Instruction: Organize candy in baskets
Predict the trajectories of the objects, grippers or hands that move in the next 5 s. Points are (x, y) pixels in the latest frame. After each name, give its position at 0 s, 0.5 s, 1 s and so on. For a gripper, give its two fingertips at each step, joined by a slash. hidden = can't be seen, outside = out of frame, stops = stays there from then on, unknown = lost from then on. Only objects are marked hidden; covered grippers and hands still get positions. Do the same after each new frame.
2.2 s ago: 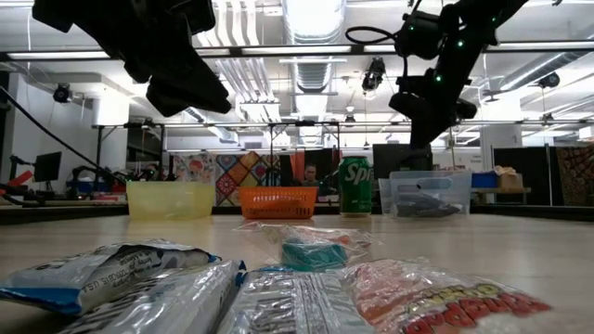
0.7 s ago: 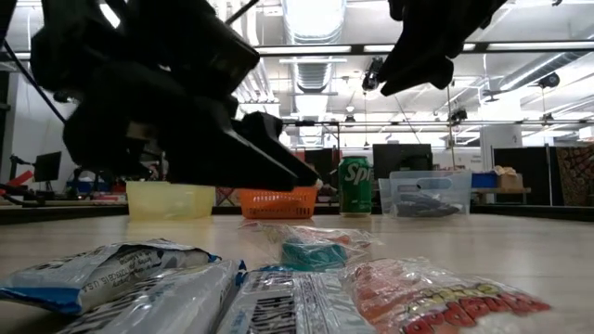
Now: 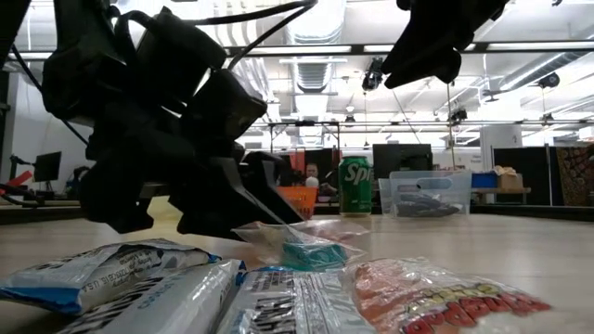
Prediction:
pink candy in clear wrapper: (314, 231) (275, 181) (216, 159) (160, 178) (156, 199) (155, 209) stops
robot's left gripper: (306, 236)/(293, 244) (289, 200)/(285, 202) (192, 134)/(194, 136) (145, 174)/(148, 175) (142, 174)/(150, 179) (162, 165)/(169, 166) (150, 160)/(155, 162) (127, 196)/(127, 196) (125, 181)/(125, 181) (157, 171)/(157, 171) (146, 130)/(146, 130)
robot's right gripper: (385, 73)/(387, 85) (385, 74)/(388, 87) (396, 104)/(403, 115) (392, 105)/(399, 115) (391, 107)/(397, 117) (367, 141)/(373, 150) (362, 153)/(366, 164) (360, 143)/(362, 155) (360, 144)/(362, 155) (363, 143)/(364, 156) (365, 106)/(357, 123)

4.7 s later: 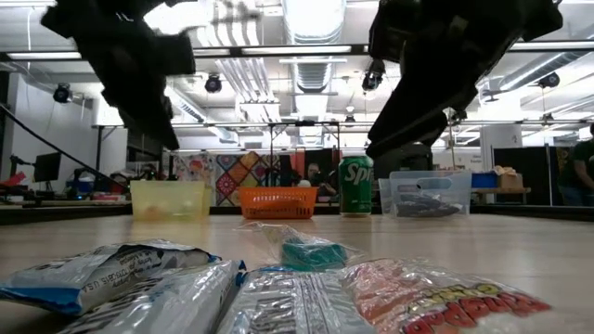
teal candy in clear wrapper: (310, 251) (310, 251) (310, 251) (310, 251) (309, 251) (297, 233) (283, 155) (287, 26) (286, 26) (285, 27) (268, 51)
robot's left gripper: (173, 149)/(173, 149) (134, 133)/(134, 132) (55, 123)/(55, 123) (40, 125)/(40, 125) (99, 103)/(99, 103) (125, 81)/(123, 78) (166, 64)/(155, 49) (234, 12)/outside (268, 36)/(267, 3) (271, 15)/(271, 14) (249, 38)/(249, 38)
robot's right gripper: (372, 141)/(370, 154) (349, 68)/(341, 91) (327, 60)/(323, 90) (320, 149)/(331, 172) (287, 212)/(310, 222) (287, 254)/(299, 253) (273, 122)/(273, 122) (284, 21)/(284, 21) (285, 22)/(285, 22) (285, 23)/(286, 23) outside/(318, 2)

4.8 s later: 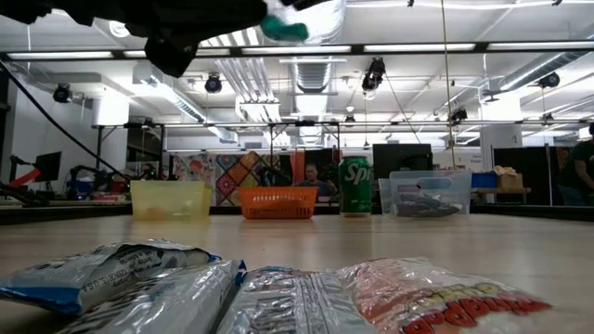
teal candy in clear wrapper: (285, 27) (243, 86) (201, 145) (168, 194) (171, 202) (173, 206) (173, 206) hidden hidden hidden (173, 206)
white and blue Hershey's bar: (111, 274) (111, 274) (111, 274) (111, 274) (111, 274) (111, 274) (111, 274) (111, 274) (108, 274) (98, 267) (95, 250)
robot's left gripper: (267, 13)/(267, 13) (209, 112)/(209, 112) (162, 167)/(163, 167) (163, 166)/(170, 168) (176, 152)/(183, 148) (179, 130)/(184, 117) (185, 173)/(193, 167) (170, 196)/(188, 195) (141, 216)/(169, 228) (143, 251)/(159, 273) (147, 227)/(148, 229)
robot's right gripper: (287, 5)/(295, 10) outside/(329, 6) (319, 5)/(329, 13) (330, 24)/(338, 27) (366, 30)/(368, 30) (416, 63)/(412, 63) (437, 62)/(429, 69) (449, 61)/(436, 71) (451, 51)/(436, 64) stops

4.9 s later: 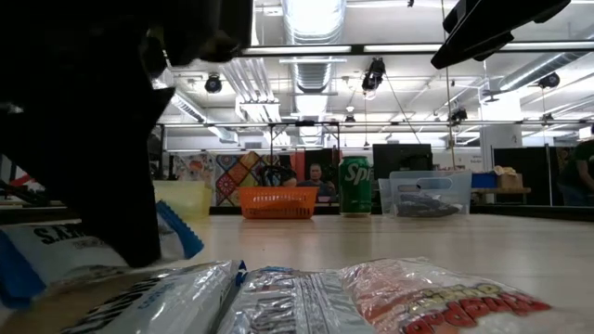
white and blue Hershey's bar: (95, 250) hidden hidden hidden hidden (294, 63) (269, 140) (270, 144) (277, 201) stops
robot's left gripper: (144, 248)/(146, 252) (248, 8)/(249, 7) outside outside outside (314, 29)/(317, 29) (277, 135)/(278, 136) (276, 141)/(277, 143) (281, 134)/(282, 136) (291, 94)/(287, 86) (268, 43)/(252, 27)
robot's right gripper: (453, 49)/(439, 63) (431, 19)/(416, 41) outside/(371, 7) outside/(361, 1) (333, 2)/(336, 35) (328, 2)/(332, 38) (337, 31)/(340, 61) (343, 56)/(346, 80) (358, 59)/(359, 88) outside/(416, 69) (453, 5)/(414, 62)

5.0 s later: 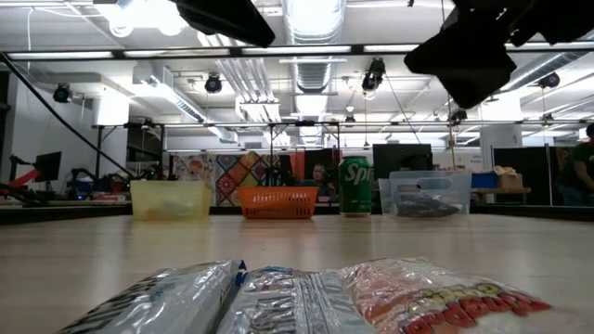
Ring Pop gummy packet: (436, 301) (436, 301) (425, 301) (401, 288) (370, 218) (319, 89) (287, 14) (283, 17) (260, 19) (205, 105) (176, 190)
white and blue Hershey's bar: (165, 302) (165, 302) (159, 302) (145, 302) (139, 302) stops
white and blue Hershey's bar: (292, 305) (292, 305) (287, 305) (274, 305) (266, 305) stops
robot's left gripper: (268, 43)/(252, 27) (218, 75)/(190, 60) (184, 94)/(157, 85) (186, 100)/(163, 97) (204, 38)/(188, 25) (231, 5)/outside (280, 26)/outside (303, 27)/(306, 6) (292, 20)/(292, 18) (209, 138)/(209, 138) (173, 179)/(175, 179)
robot's right gripper: (453, 5)/(414, 62) (423, 92)/(371, 129) (407, 274)/(360, 260) (366, 299)/(352, 292) (361, 175)/(360, 175) (316, 37)/(316, 36) (301, 4)/(301, 3) outside outside outside (350, 8)/(354, 12)

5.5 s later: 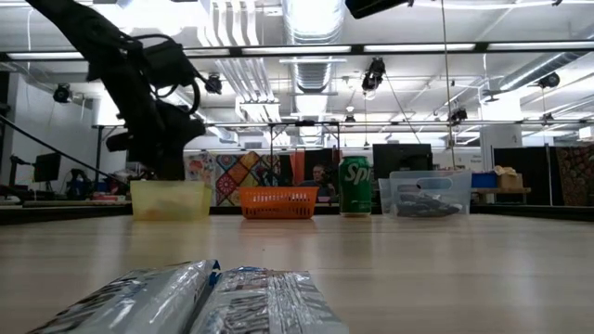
white and blue Hershey's bar: (139, 302) (139, 302) (139, 302) (139, 302) (139, 302) (139, 304) (135, 302) (136, 282) (147, 255) stops
white and blue Hershey's bar: (266, 305) (266, 305) (266, 305) (266, 305) (266, 305) (266, 305) (262, 303) (255, 278) (257, 247) stops
robot's left gripper: (172, 179)/(181, 179) (192, 154)/(199, 149) (213, 76)/(214, 61) (208, 100)/(198, 78) (200, 149)/(182, 132) (141, 225)/(133, 224) (153, 279)/(153, 279) (160, 253)/(160, 253) (141, 171)/(141, 171) (176, 109)/(176, 109) (182, 67)/(182, 67)
robot's right gripper: (353, 9)/(355, 15) (358, 27)/(358, 36) (361, 5)/(351, 32) (332, 52)/(322, 76) (311, 168)/(294, 176) (248, 228)/(244, 228) (261, 261)/(261, 261) (248, 256)/(248, 256) (279, 185)/(279, 185) (308, 174)/(301, 173) (288, 164)/(265, 158)

